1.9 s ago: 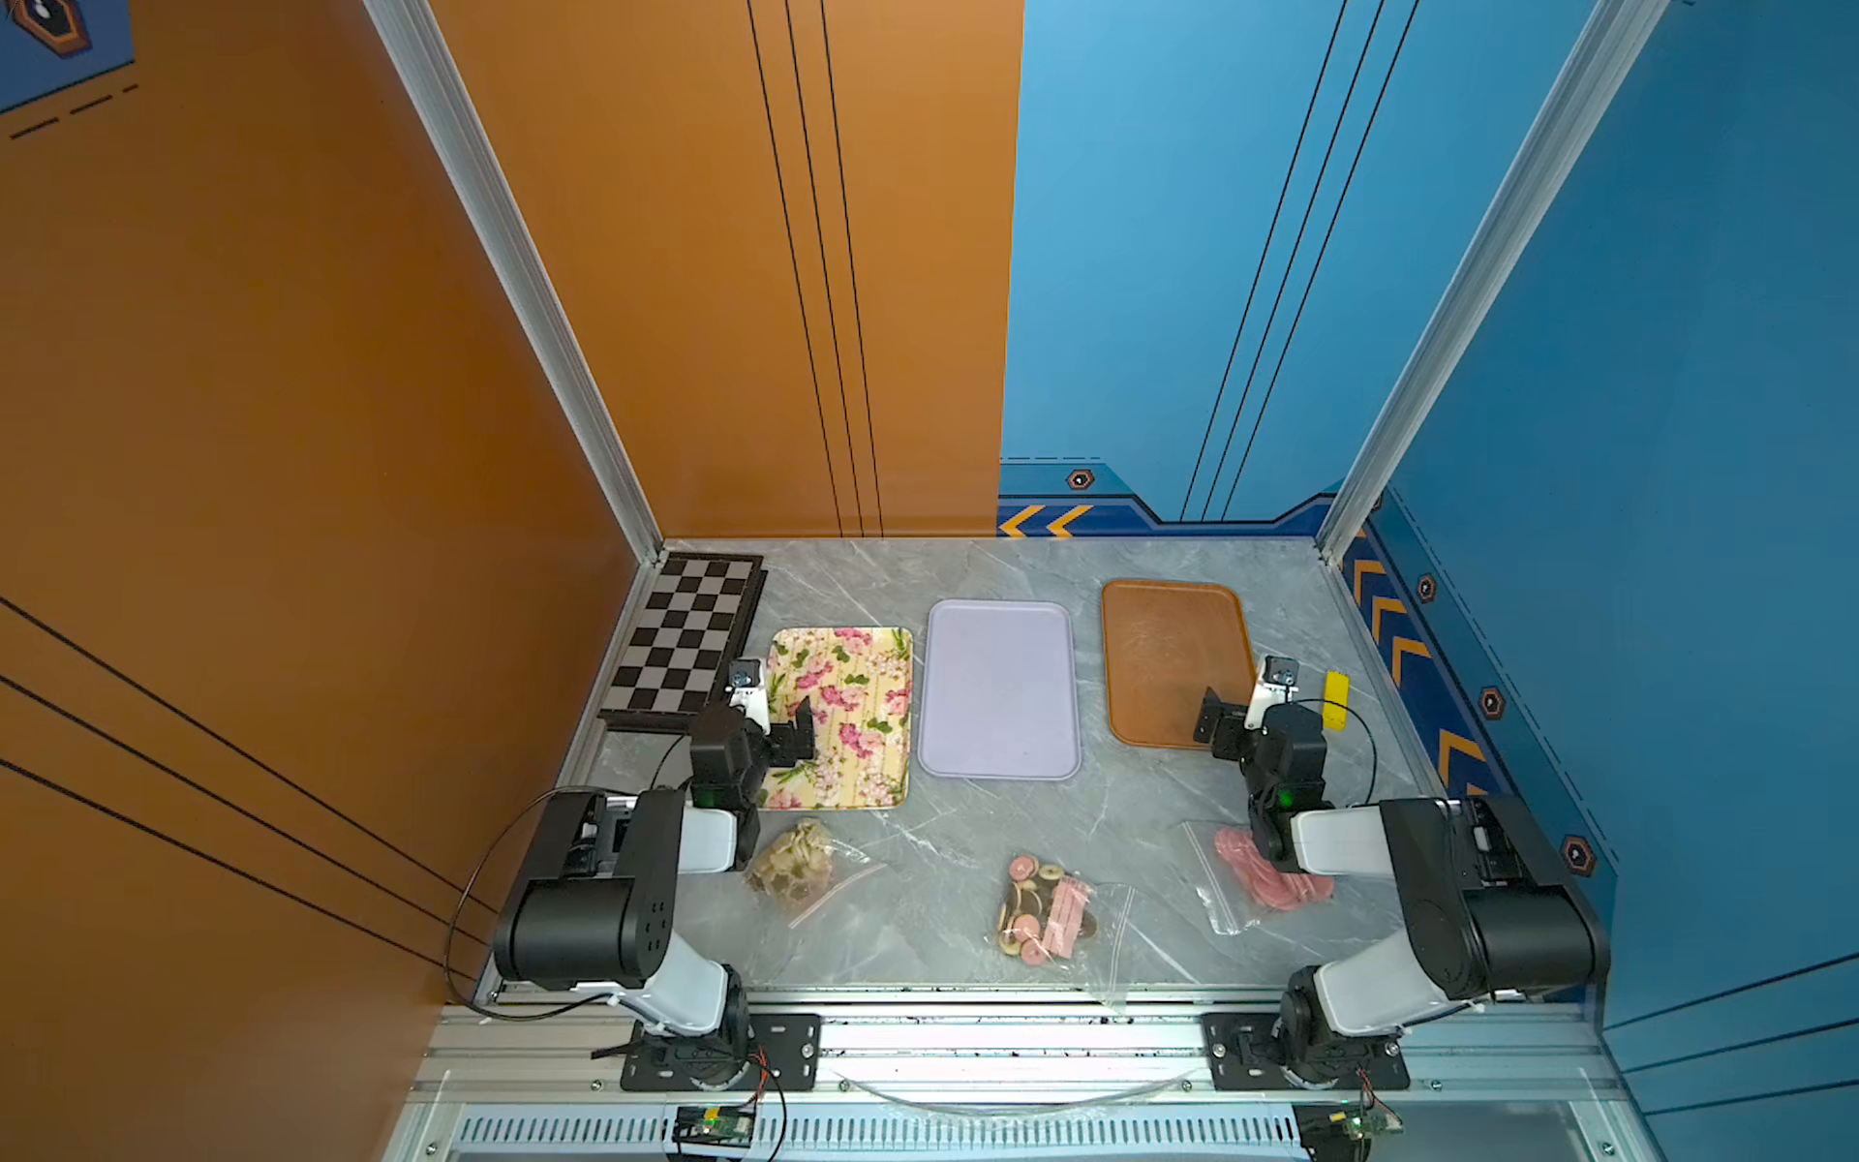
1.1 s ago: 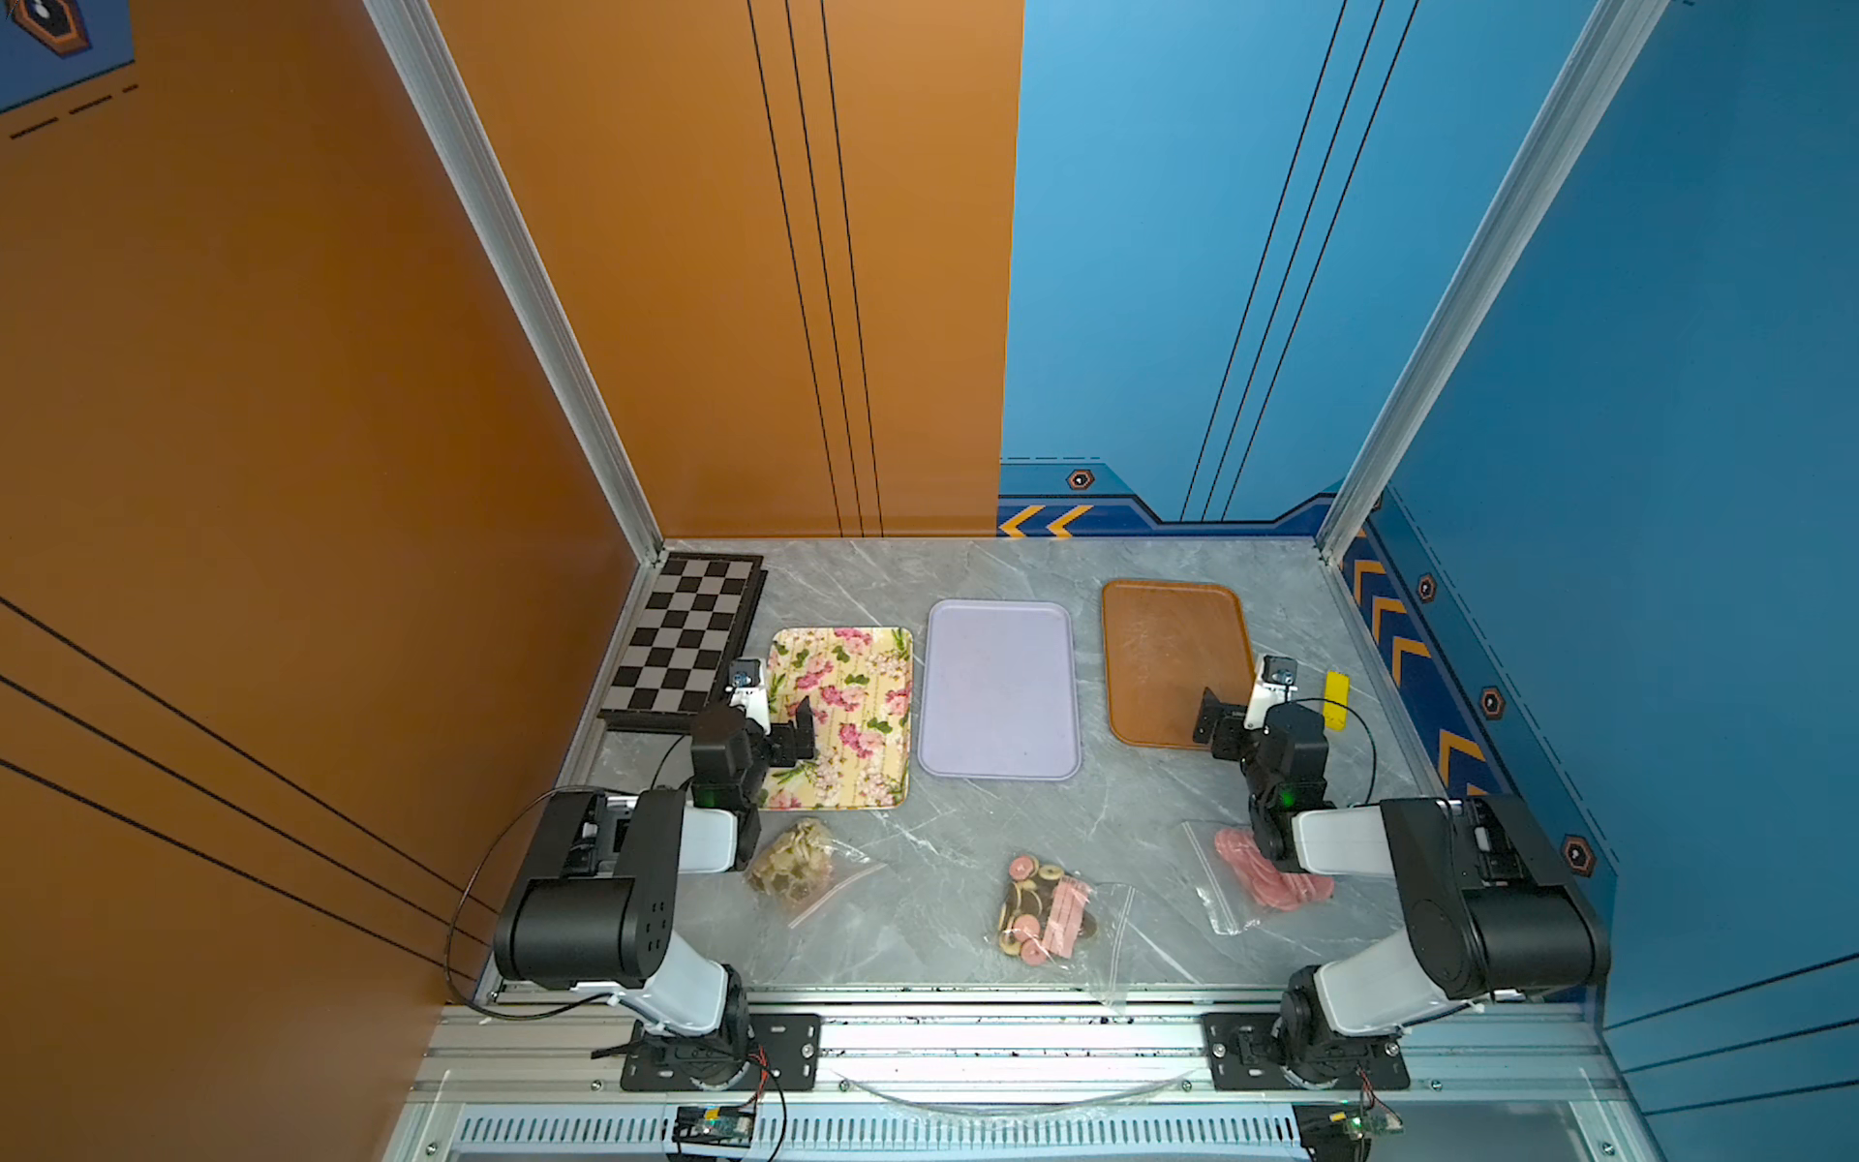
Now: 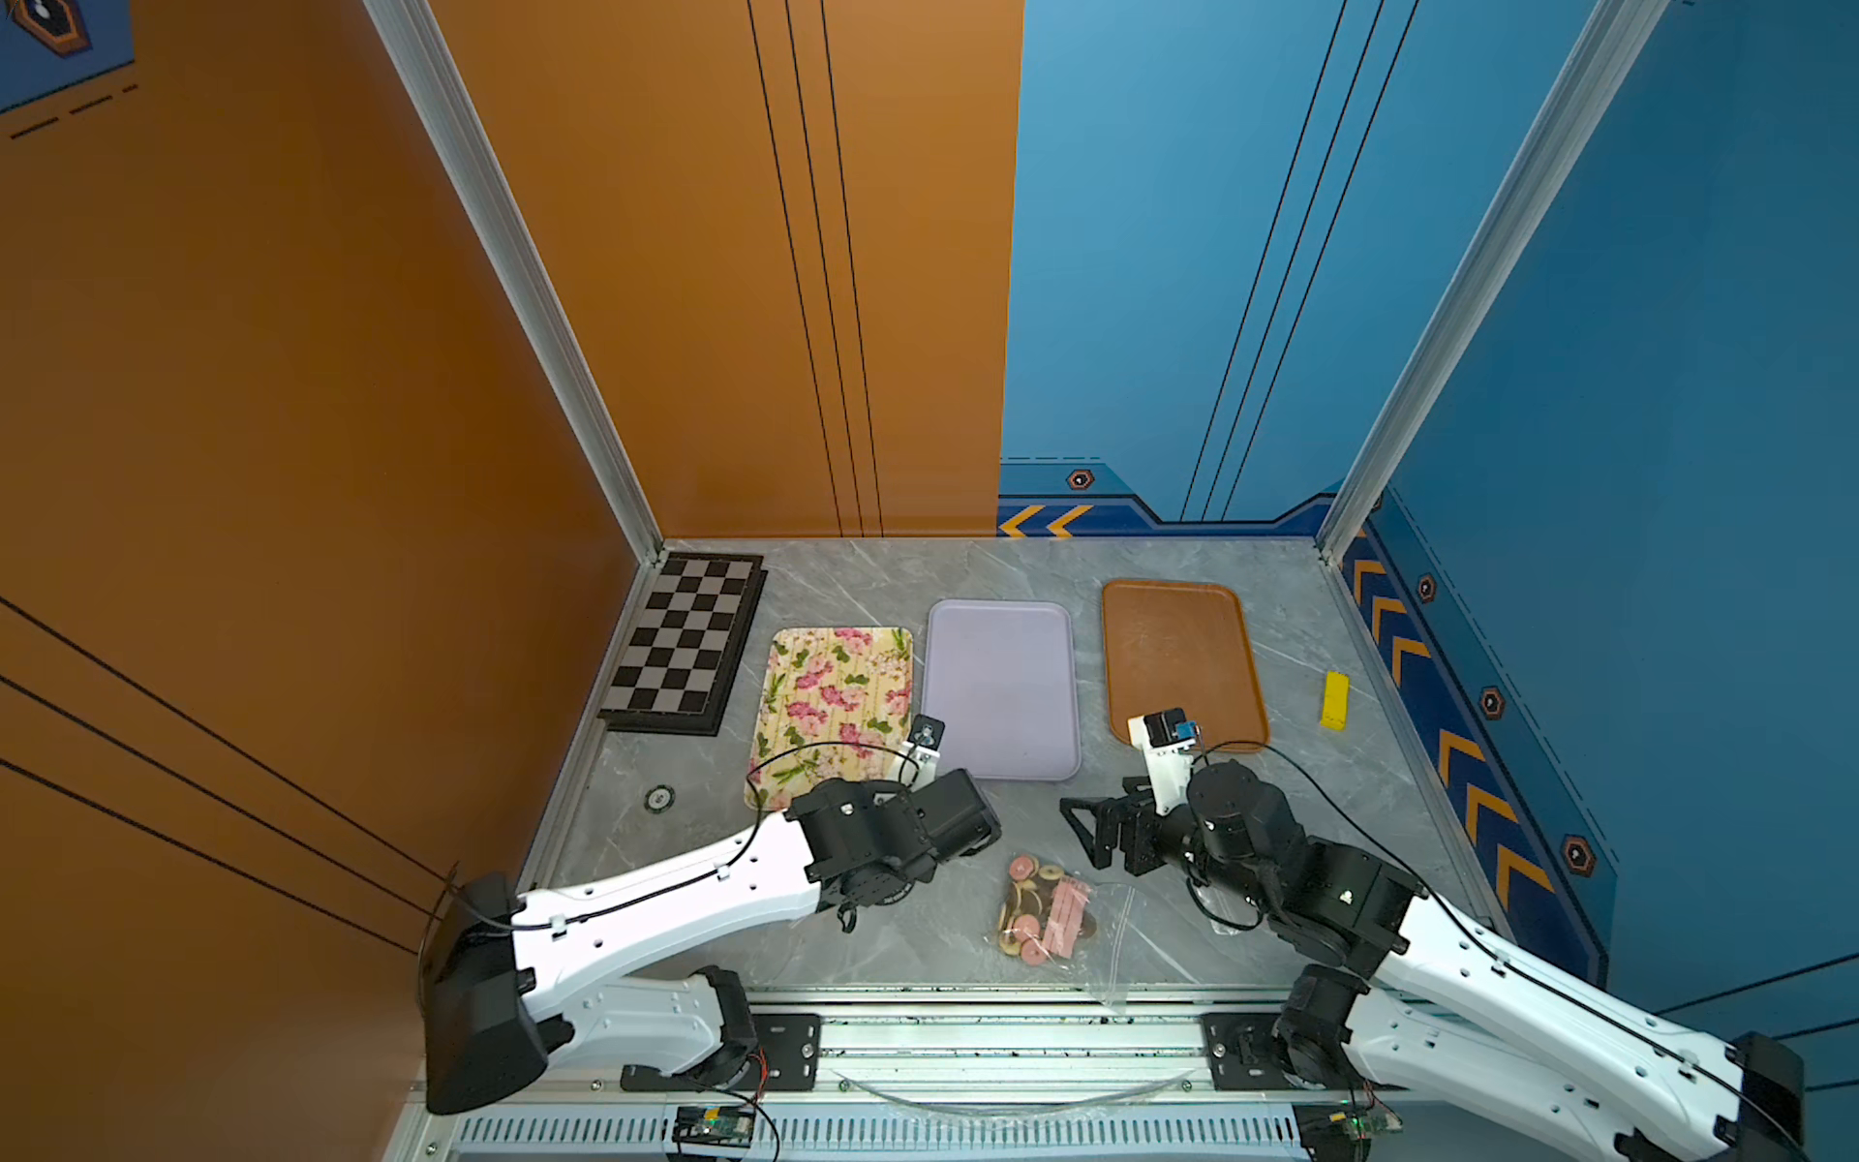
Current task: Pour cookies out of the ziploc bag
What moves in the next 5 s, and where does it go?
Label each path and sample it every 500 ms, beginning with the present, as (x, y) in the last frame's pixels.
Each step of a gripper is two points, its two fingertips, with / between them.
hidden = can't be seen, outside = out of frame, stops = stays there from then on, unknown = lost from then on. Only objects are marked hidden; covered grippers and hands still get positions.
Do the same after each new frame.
ziploc bag of brown cookies: hidden (808, 866) (808, 866) (808, 866) (808, 866) (850, 861) (881, 858) (900, 855) (917, 853) (935, 852) (942, 848)
robot's left gripper: (877, 802)/(919, 817) (842, 873)/(879, 892) (830, 879)/(859, 900) (820, 886)/(844, 906) (849, 882)/(849, 883) (909, 842)/(910, 843) (933, 830)/(933, 831) (943, 825)/(944, 825) (933, 821)/(933, 821) stops
robot's right gripper: (1062, 804)/(1123, 785) (1052, 852)/(1108, 831) (1063, 859)/(1120, 840) (1058, 846)/(1119, 830) (1050, 836)/(1107, 818) (1048, 841)/(1099, 794) (990, 864)/(1029, 797) (972, 859)/(1009, 790) (982, 861)/(1019, 791) (970, 848)/(1003, 793) (940, 838)/(969, 786)

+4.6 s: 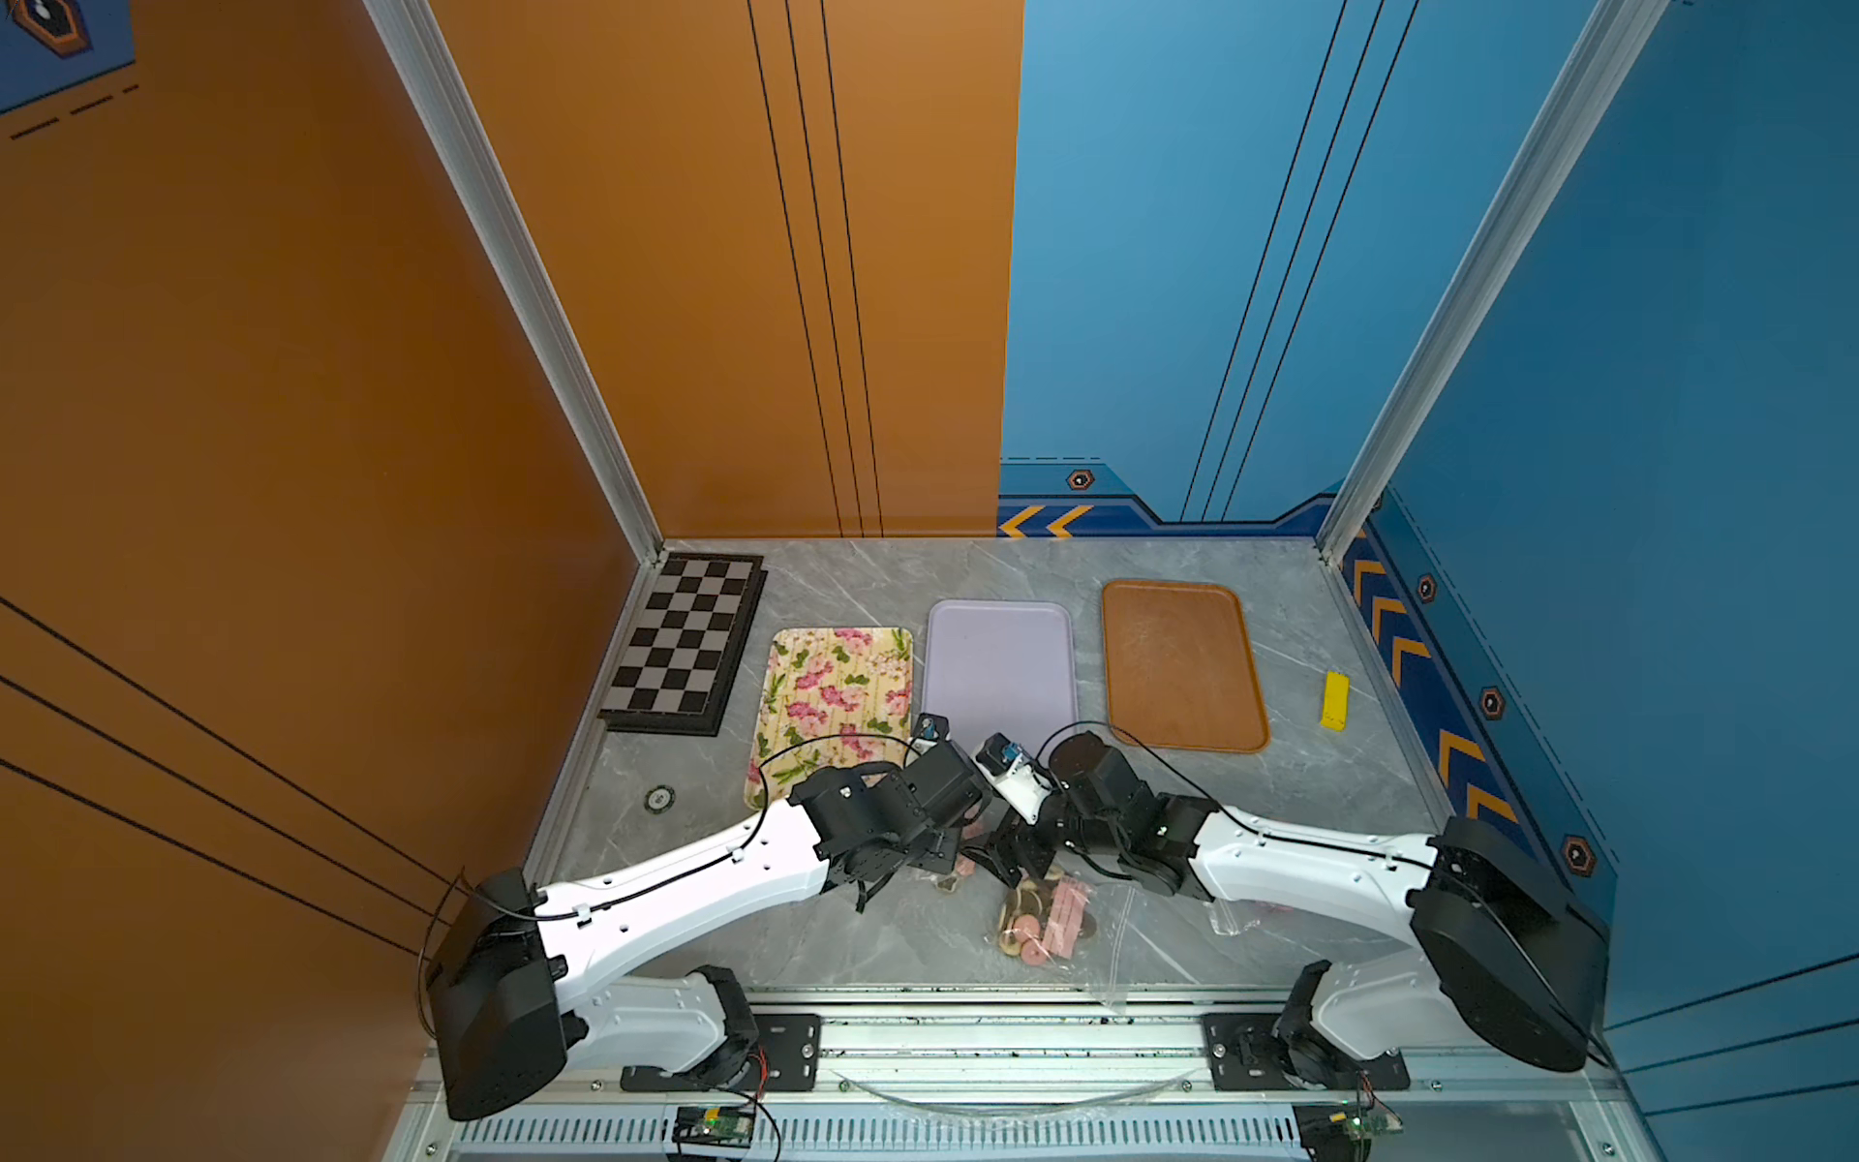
robot's left gripper: (928, 822)/(929, 822) (918, 818)/(919, 819) (910, 816)/(911, 816) (918, 821)/(919, 821) (913, 822)/(913, 822) (879, 822)/(912, 823) (863, 823)/(900, 818) (908, 817)/(943, 815) (917, 812)/(951, 811) (937, 820)/(968, 822) (940, 809)/(967, 811)
robot's right gripper: (960, 847)/(992, 793) (939, 840)/(967, 789) (934, 852)/(960, 802) (925, 845)/(949, 800) (921, 824)/(931, 805) (929, 816)/(930, 814) (939, 812)/(939, 811) (941, 812)/(942, 811) (948, 806)/(948, 805) (953, 803)/(954, 802) (957, 790)/(957, 789)

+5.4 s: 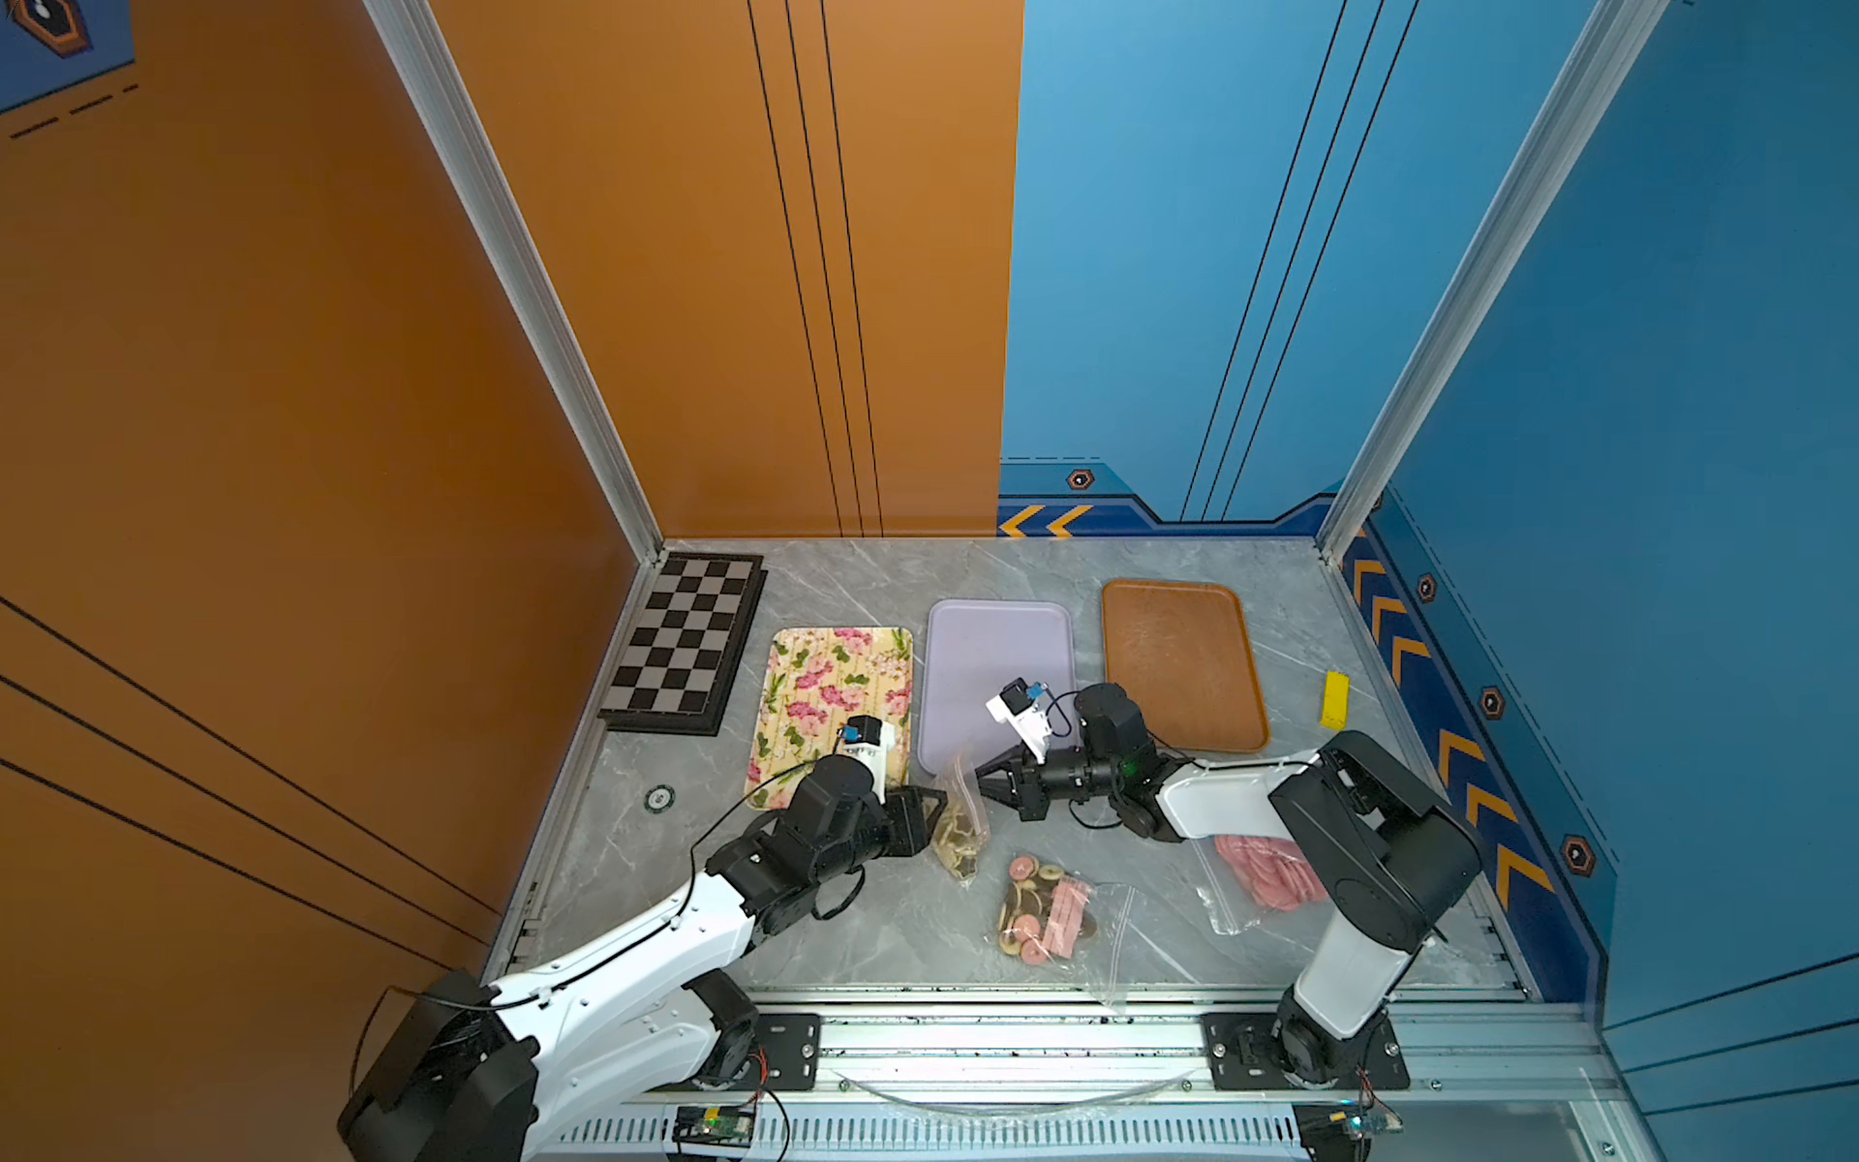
robot's left gripper: (919, 799)/(945, 798) (935, 795)/(961, 798) (953, 798)/(956, 798) (933, 794)/(934, 794) (915, 805)/(916, 805) (903, 816)/(903, 816) (915, 808)/(915, 808) stops
robot's right gripper: (964, 784)/(964, 783) (961, 782)/(961, 782) (962, 785)/(962, 784) (973, 787)/(974, 786) (1008, 795)/(1009, 795) (1015, 792)/(1016, 791) (942, 808)/(962, 785) (953, 801)/(973, 780) (931, 820)/(949, 796) (938, 816)/(943, 809) (944, 806)/(945, 805)

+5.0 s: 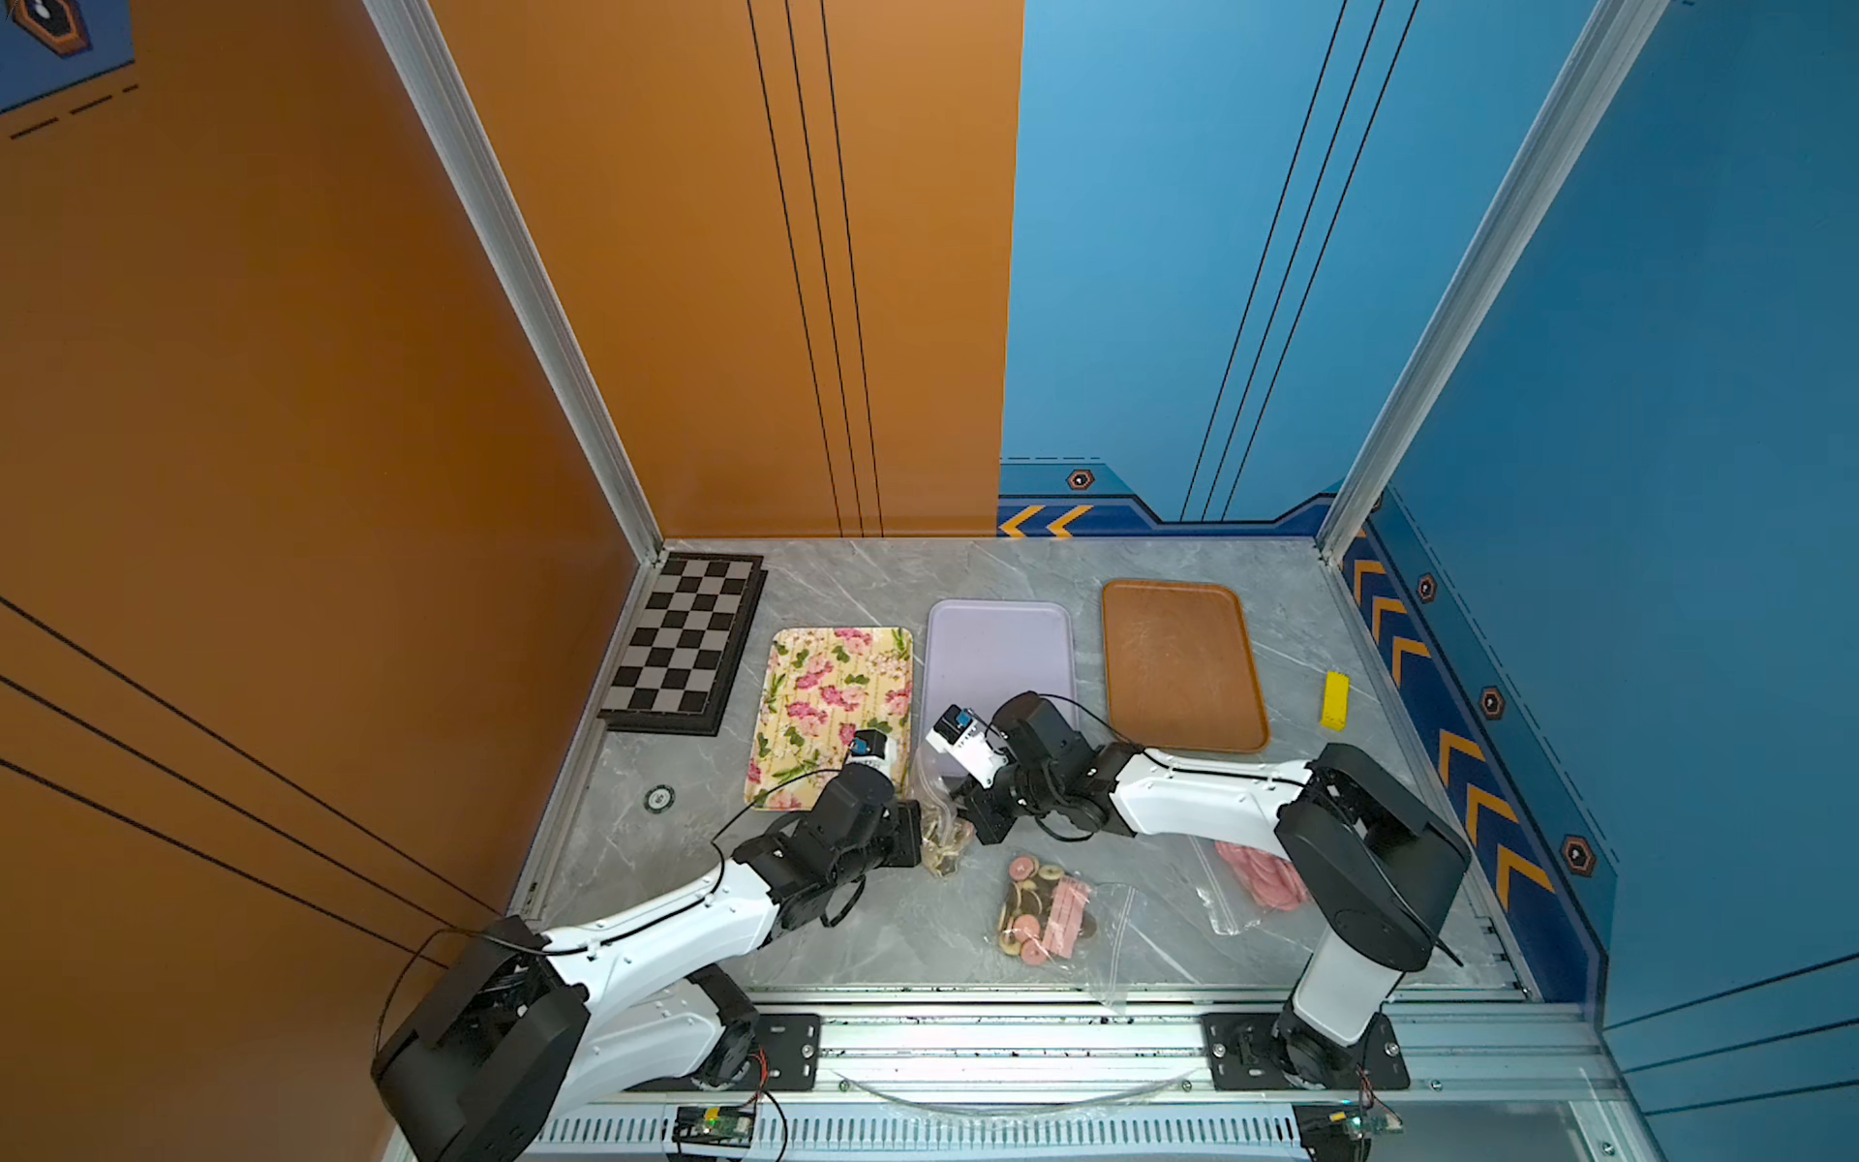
ziploc bag of brown cookies: (944, 825) (942, 822) (940, 819) (938, 816) (936, 819) (931, 829) (927, 835) (924, 837) (916, 834) (873, 807) (819, 779)
robot's left gripper: (919, 815)/(920, 815) (906, 812)/(907, 812) (899, 812)/(900, 812) (895, 811)/(896, 811) (899, 816)/(900, 816) (900, 818)/(901, 818) (900, 818)/(901, 818) (899, 815)/(900, 816) (861, 816)/(890, 817) (804, 821)/(834, 814) (776, 822)/(809, 813)
robot's right gripper: (944, 806)/(945, 805) (949, 797)/(950, 796) (963, 794)/(964, 793) (966, 788)/(967, 787) (979, 761)/(996, 749) (931, 803)/(946, 789) (915, 819)/(927, 806) (913, 815)/(914, 814) (917, 796)/(918, 795) (856, 768)/(857, 767) (812, 741)/(813, 740)

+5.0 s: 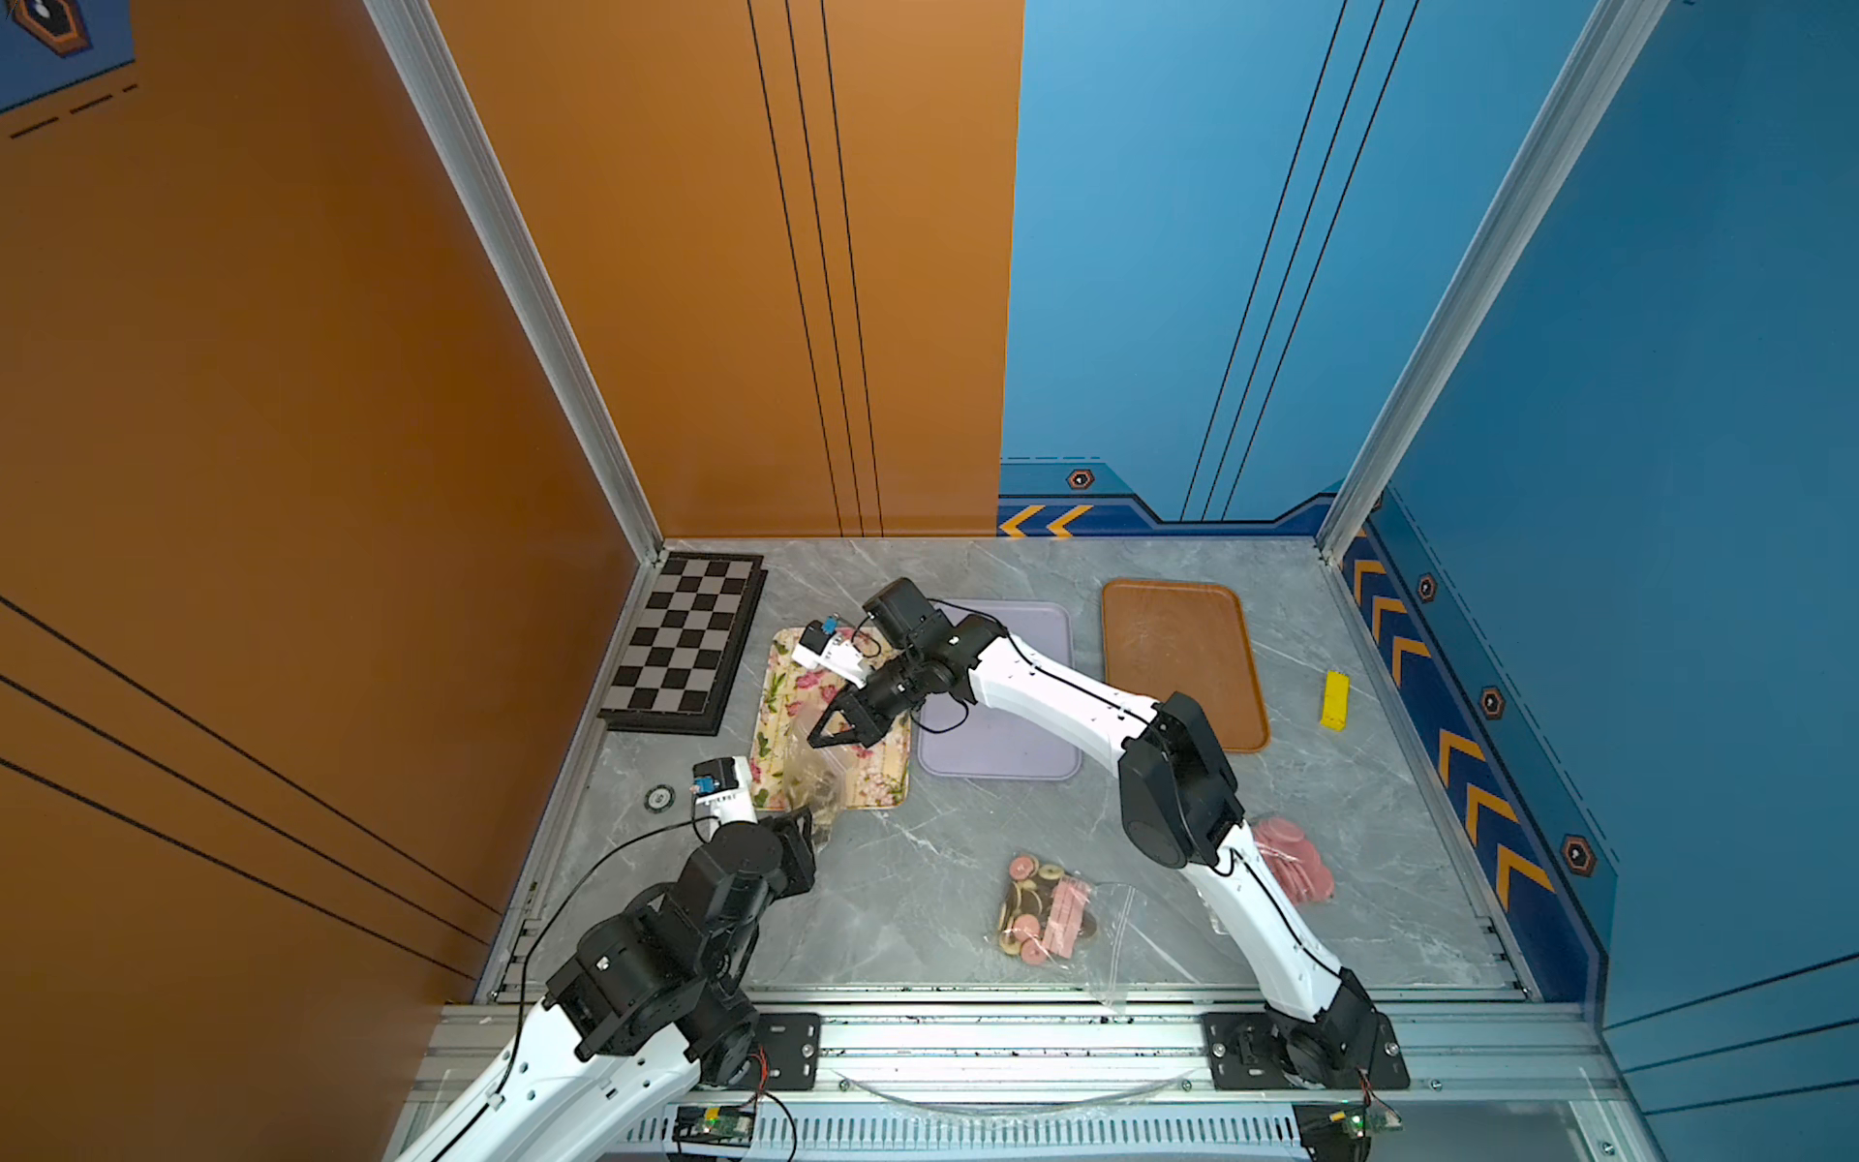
ziploc bag of brown cookies: (819, 779) (857, 718) (854, 712) (851, 698) (837, 705) (831, 706) (834, 703) (851, 700) (853, 711) stops
robot's left gripper: (776, 822)/(809, 813) (800, 803)/(829, 797) (799, 766)/(821, 754) (797, 719)/(816, 705) (796, 724)/(814, 711) (804, 713)/(819, 702) (800, 697)/(815, 688) (812, 690)/(829, 681) (828, 724)/(840, 706) (823, 705)/(829, 686) (841, 700)/(844, 687)
robot's right gripper: (812, 741)/(813, 740) (866, 658)/(867, 657) (882, 692)/(904, 677) (876, 711)/(904, 679) (854, 752)/(881, 712) (875, 771)/(898, 730) (882, 775)/(903, 735) (887, 758)/(913, 721) (895, 777)/(920, 739) stops

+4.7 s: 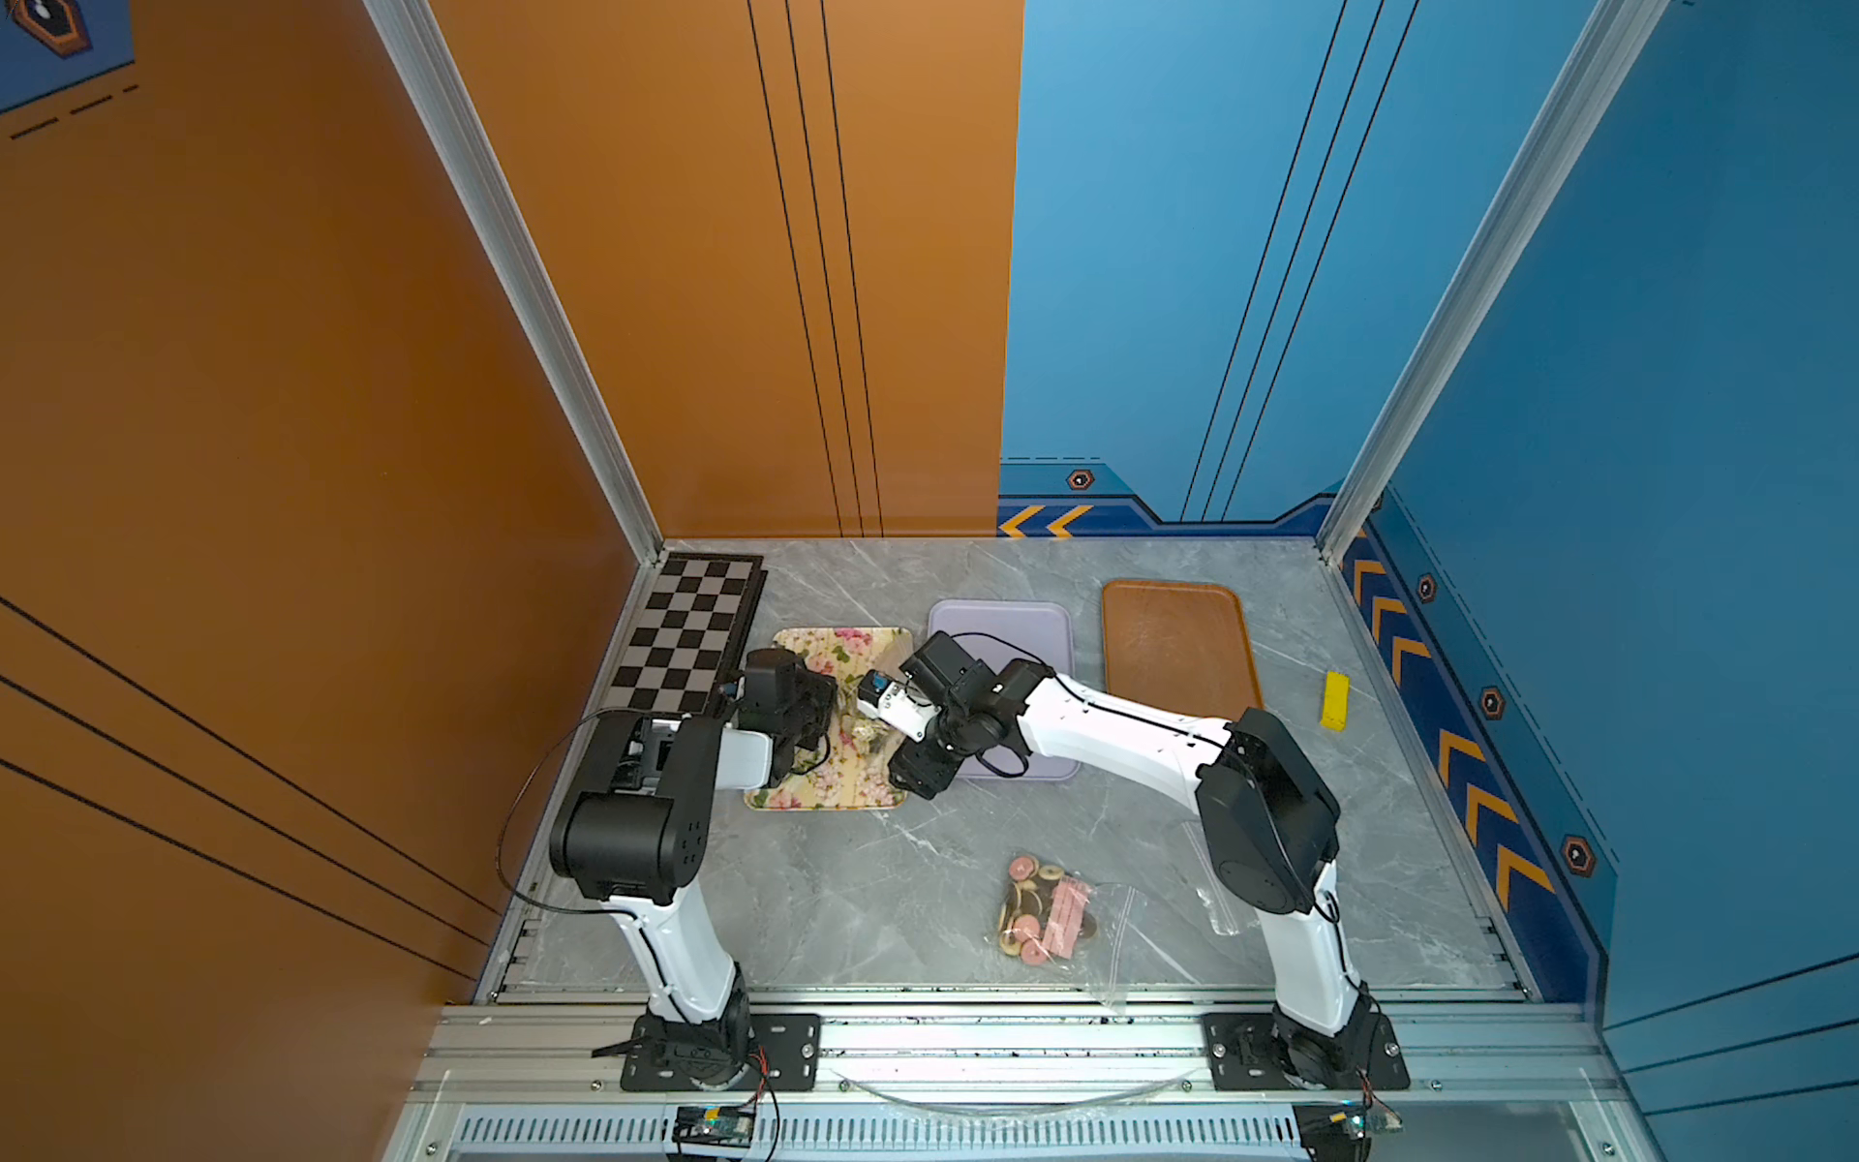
ziploc bag of brown cookies: (854, 718) (854, 721) (847, 723) (828, 723) (817, 723) (813, 726) (813, 729) (813, 729) (813, 729) (815, 720) (814, 705)
robot's left gripper: (829, 697)/(833, 679) (843, 700)/(843, 699) (813, 696)/(813, 696) (795, 740)/(795, 740) (789, 762)/(789, 761) (788, 760)/(788, 759) (787, 760)/(788, 759) (787, 763)/(787, 762) (783, 757)/(784, 757) (781, 706)/(781, 706) (778, 705)/(779, 705)
robot's right gripper: (894, 782)/(918, 744) (897, 787)/(922, 750) (890, 795)/(914, 757) (854, 789)/(877, 752) (864, 810)/(884, 776) (867, 788)/(882, 767) (862, 796)/(870, 783) (869, 790)/(870, 788) (866, 768)/(867, 766) (860, 749)/(861, 747) (845, 726)/(846, 725)

